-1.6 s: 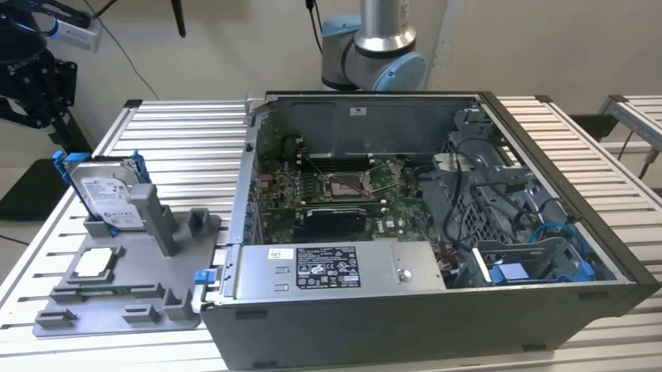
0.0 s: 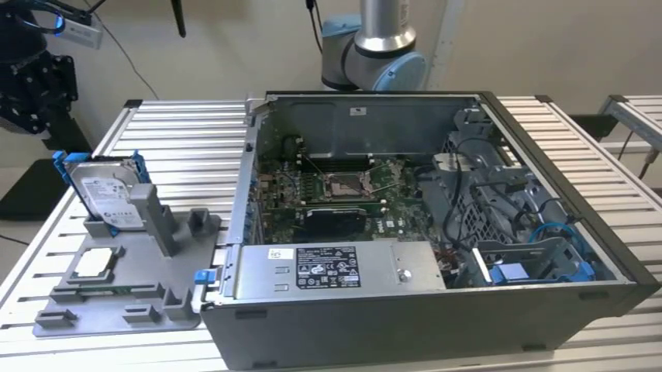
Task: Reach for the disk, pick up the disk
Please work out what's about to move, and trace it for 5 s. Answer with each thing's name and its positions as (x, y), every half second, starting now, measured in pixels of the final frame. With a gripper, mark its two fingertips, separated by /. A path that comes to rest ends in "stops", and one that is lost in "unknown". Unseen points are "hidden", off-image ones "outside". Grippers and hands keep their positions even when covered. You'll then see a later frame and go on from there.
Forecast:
gripper: (71, 155)/(71, 155) (72, 156)/(72, 156) (72, 157)/(72, 157) (72, 157)/(72, 157) (83, 129)/(52, 172) (84, 132)/(54, 175) (86, 136)/(57, 179) (89, 141)/(60, 184) (95, 152)/(68, 195) (98, 158)/(72, 200) (109, 173)/(86, 215)

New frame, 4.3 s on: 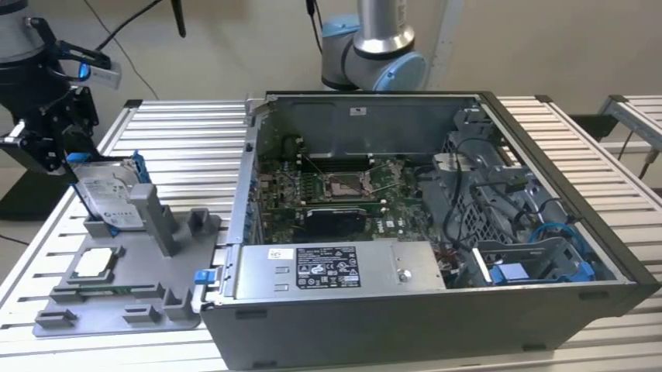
gripper: (97, 156)/(71, 199) (107, 169)/(83, 211) (110, 176)/(89, 218) (109, 172)/(87, 214) (109, 173)/(87, 215) (109, 173)/(88, 216) (110, 173)/(89, 215) (103, 199)/(103, 199) stops

